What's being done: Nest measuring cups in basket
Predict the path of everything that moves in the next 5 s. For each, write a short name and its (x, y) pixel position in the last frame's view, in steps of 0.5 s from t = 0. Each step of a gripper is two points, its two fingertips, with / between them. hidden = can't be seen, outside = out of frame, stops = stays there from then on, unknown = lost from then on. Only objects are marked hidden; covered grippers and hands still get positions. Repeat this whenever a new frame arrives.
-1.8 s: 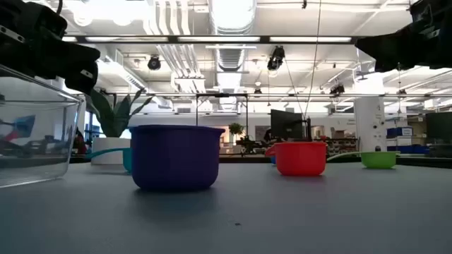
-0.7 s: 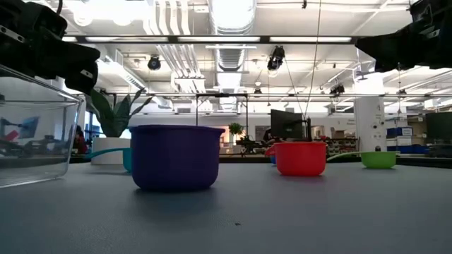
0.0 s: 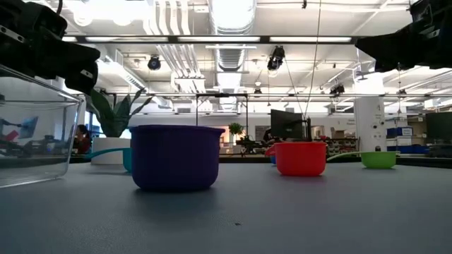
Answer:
robot's left gripper: (96, 54)/(96, 54) (96, 54)/(96, 54) (96, 54)/(96, 54) (98, 55)/(98, 55) outside outside outside outside outside stops
robot's right gripper: (355, 54)/(355, 54) (355, 54)/(355, 54) (355, 54)/(355, 54) (355, 54)/(355, 54) (355, 42)/(355, 42) (357, 20)/(357, 20) (346, 34)/(346, 34) (330, 35)/(330, 35) (323, 44)/(323, 44) (336, 54)/(336, 54) (388, 53)/(388, 53)

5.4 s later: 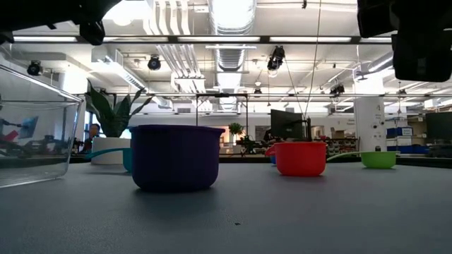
orange measuring cup: hidden hidden hidden hidden hidden hidden hidden hidden hidden (451, 127) (420, 92)
robot's right gripper: (399, 57)/(399, 57) (382, 61)/(382, 61) outside outside outside outside outside outside outside outside outside

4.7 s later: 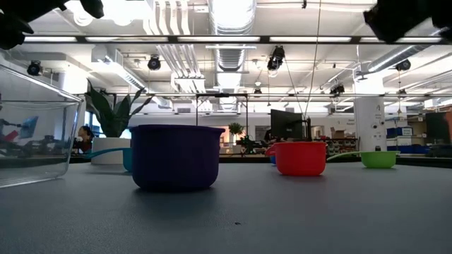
orange measuring cup: (451, 127) (399, 68) (290, 65) (220, 47) (197, 56) (181, 81) (181, 96) (184, 103) (180, 104) (178, 102) (179, 100)
robot's right gripper: outside (441, 39)/(440, 39) (298, 58)/(298, 58) (245, 46)/(245, 46) (225, 69)/(225, 69) (210, 81)/(210, 81) (217, 99)/(217, 99) (220, 104)/(220, 104) (220, 107)/(220, 107) (216, 103)/(215, 102) (215, 103)/(215, 103)

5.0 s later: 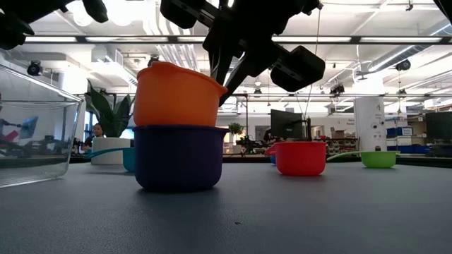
orange measuring cup: (179, 100) (179, 151) stops
red measuring cup: (299, 158) (299, 158) (299, 158) (299, 158) (299, 158) (299, 158) (299, 158) (299, 158) (299, 158) (293, 150) (286, 142)
robot's right gripper: (215, 103)/(215, 103) (217, 104)/(207, 98) (205, 39)/(198, 35) (250, 5)/(250, 5) (290, 43)/(290, 43) (311, 111)/(311, 111) (310, 115)/(310, 115) (301, 119)/(309, 122) (300, 142)/(309, 144) (303, 148)/(307, 148) (297, 136)/(297, 136)

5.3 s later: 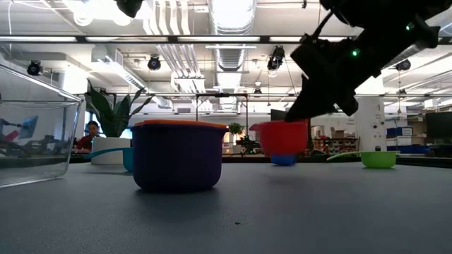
red measuring cup: (282, 138) (273, 117) (258, 116) (234, 102) (243, 126) (252, 150) (255, 159) (254, 155) (247, 123) (229, 81) (205, 68)
robot's right gripper: (287, 119)/(287, 119) (283, 102)/(283, 102) (267, 96)/(267, 96) (235, 78)/(235, 78) (213, 73)/(213, 73) (274, 124)/(283, 128) (261, 151)/(282, 159) (267, 153)/(270, 154) (267, 130)/(268, 130) (235, 74)/(235, 74) (210, 73)/(210, 73)

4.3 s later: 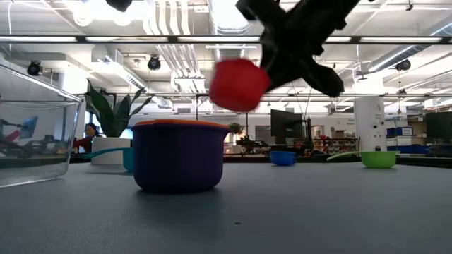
red measuring cup: (239, 85) (215, 73) (191, 61) (185, 63) (173, 53) (163, 58) (159, 75) (171, 95) (181, 114) (180, 131) (180, 142)
robot's right gripper: (250, 94)/(251, 94) (213, 68)/(213, 68) (204, 79)/(204, 79) (212, 85)/(212, 85) (198, 73)/(198, 73) (180, 65)/(180, 65) (195, 88)/(195, 88) (205, 95)/(205, 95) (205, 116)/(205, 116) (198, 111)/(212, 117) (234, 94)/(237, 96)

